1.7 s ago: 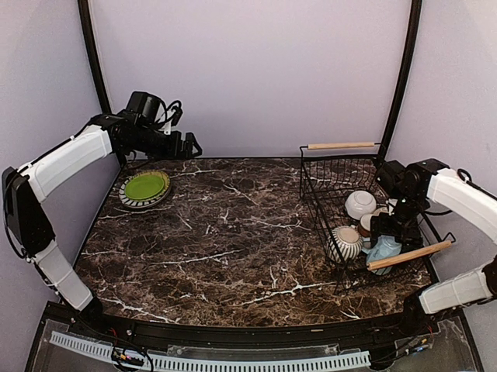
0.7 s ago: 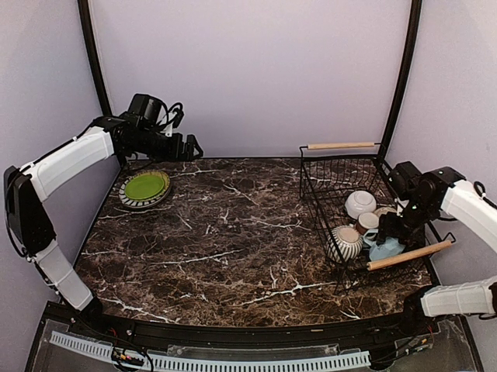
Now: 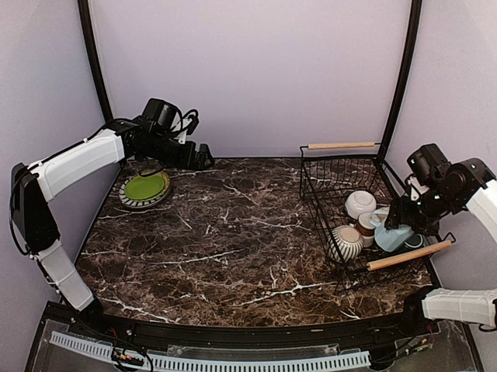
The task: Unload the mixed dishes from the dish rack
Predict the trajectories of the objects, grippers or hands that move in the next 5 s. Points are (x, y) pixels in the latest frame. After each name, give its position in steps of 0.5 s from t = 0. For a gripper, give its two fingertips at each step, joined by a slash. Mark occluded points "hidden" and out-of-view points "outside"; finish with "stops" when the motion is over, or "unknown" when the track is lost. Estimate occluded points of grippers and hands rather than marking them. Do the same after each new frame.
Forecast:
light blue mug: (391, 232) (380, 206) (355, 167) (292, 165) (247, 158) (237, 151) (214, 166) (191, 187) (179, 193) stops
robot's left gripper: (187, 162)/(213, 164) (191, 164)/(217, 165) (229, 179)/(241, 170) (243, 169)/(242, 158) (242, 162)/(240, 154) (236, 153)/(235, 152) (219, 164)/(220, 162) (198, 186)/(200, 185) (187, 195)/(190, 196) (183, 197)/(187, 198) (180, 191)/(192, 193)
robot's right gripper: (387, 224)/(413, 230) (380, 201)/(403, 208) (357, 163)/(375, 172) (296, 157)/(310, 166) (249, 155)/(262, 164) (242, 148)/(250, 159) (257, 154)/(272, 167) (262, 168)/(282, 178) (266, 174)/(288, 181) (269, 174)/(291, 180) (281, 174)/(306, 177)

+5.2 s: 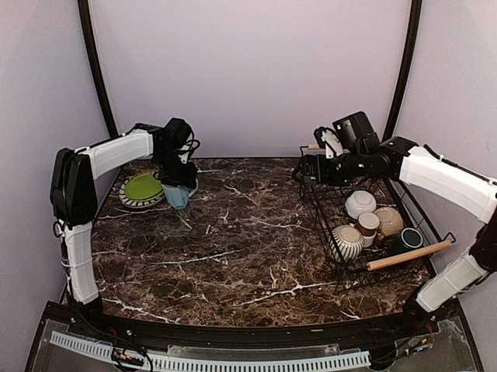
white and brown cup: (367, 229) (367, 229) (367, 229) (369, 231) (372, 220) (367, 202) (313, 176) (280, 173) (259, 168) (243, 171) (220, 188)
robot's left gripper: (178, 185)/(194, 187) (173, 169)/(195, 171) (176, 162)/(198, 164) (179, 163)/(201, 165) (180, 164)/(202, 165) (184, 164)/(206, 166) (222, 169)/(234, 166) (248, 169)/(243, 160) (248, 166)/(247, 163) (249, 170)/(250, 169) (227, 183)/(228, 183)
robot's right gripper: (294, 176)/(321, 177) (341, 190)/(371, 196) (357, 213)/(386, 223) (353, 225)/(380, 234) (363, 221)/(382, 229) (370, 192)/(387, 204) (314, 170)/(321, 179) (266, 160)/(270, 166) (253, 160)/(256, 166) (261, 159)/(272, 169) (283, 156)/(299, 167)

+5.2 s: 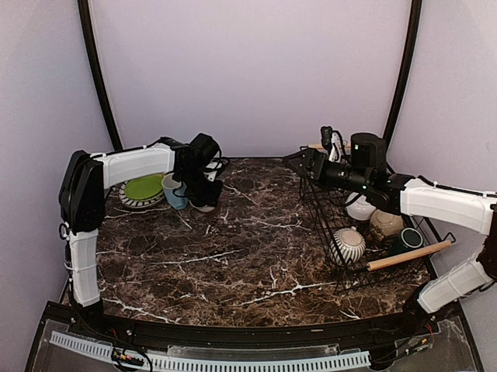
white and brown cup: (204, 201) (181, 204) (159, 211) (151, 216) stops
robot's left gripper: (215, 204)/(216, 204) (190, 205)/(192, 205) (161, 209)/(163, 209) (157, 213)/(162, 211) (144, 192)/(165, 180) (154, 149)/(175, 137) (187, 158)/(209, 153) (190, 159)/(212, 155) stops
robot's right gripper: (283, 161)/(300, 172) (290, 159)/(308, 169) (288, 165)/(307, 174) (288, 164)/(307, 174) (291, 167)/(312, 175) (331, 176)/(359, 182) (366, 207)/(396, 214) (378, 220)/(401, 238) (386, 225)/(397, 244) (389, 233)/(396, 251) (388, 244)/(390, 251)

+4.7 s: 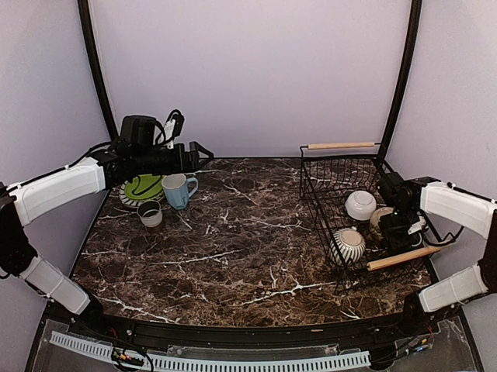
dark green mug: (406, 243) (406, 243) (408, 231) (398, 196) (348, 150) (281, 154) (251, 158) (239, 160) (225, 176) (210, 192) (199, 208)
robot's left gripper: (191, 161)/(212, 156) (192, 162)/(214, 158) (194, 165)/(215, 161) (195, 167)/(216, 163) (222, 161)/(231, 153) (234, 157)/(231, 146) (237, 157)/(232, 146) (237, 155)/(236, 153) (237, 169)/(238, 167) (217, 191)/(219, 191) (209, 208)/(211, 208)
robot's right gripper: (388, 237)/(394, 253) (389, 246)/(390, 249) (394, 246)/(396, 248) (385, 205)/(386, 208) (346, 154)/(347, 156) (273, 175)/(273, 176) (242, 174)/(242, 175) (238, 177)/(238, 178) (247, 176)/(260, 189) (264, 176)/(281, 191) (268, 181)/(288, 194)

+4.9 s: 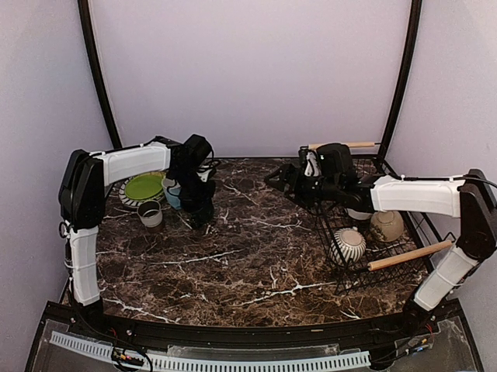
beige patterned bowl: (387, 225) (387, 225) (387, 225) (387, 225) (387, 225) (387, 225) (386, 224) (381, 216) (379, 213) stops
white bowl: (360, 205) (360, 205) (360, 205) (360, 205) (360, 205) (360, 205) (360, 204) (354, 196) (353, 194) stops
robot's left gripper: (209, 208)/(211, 208) (205, 206)/(213, 207) (203, 201)/(220, 203) (200, 179)/(220, 181) stops
robot's right gripper: (265, 181)/(284, 195) (295, 166)/(319, 178) (355, 186)/(381, 200) (382, 208)/(404, 230) (386, 211)/(404, 234) (386, 213)/(401, 237) (386, 209)/(400, 234) (370, 201)/(386, 221) (376, 198)/(392, 221) (379, 197)/(392, 221) (376, 198)/(395, 218)

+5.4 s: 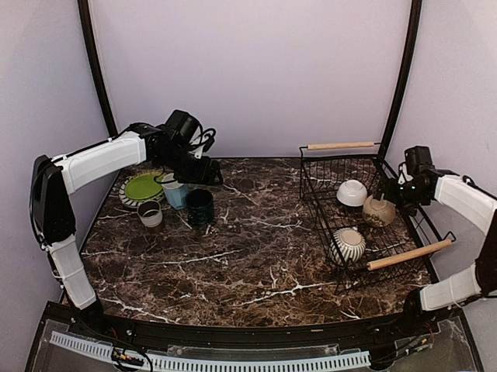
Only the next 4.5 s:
beige patterned bowl: (378, 211) (378, 210) (375, 205) (372, 200) (372, 199) (371, 198) (367, 192) (363, 189) (357, 181) (354, 178)
white bowl: (352, 193) (350, 193) (345, 194) (339, 194) (339, 195) (339, 195) (336, 195) (333, 195) (328, 192) (326, 191)
robot's right gripper: (374, 194)/(398, 206) (367, 200)/(392, 203) (339, 202)/(363, 202) (350, 191)/(377, 199) (360, 194)/(378, 215) (363, 194)/(379, 216) (357, 186)/(373, 205) (353, 183)/(369, 202) (352, 170)/(364, 189) (349, 152)/(357, 171)

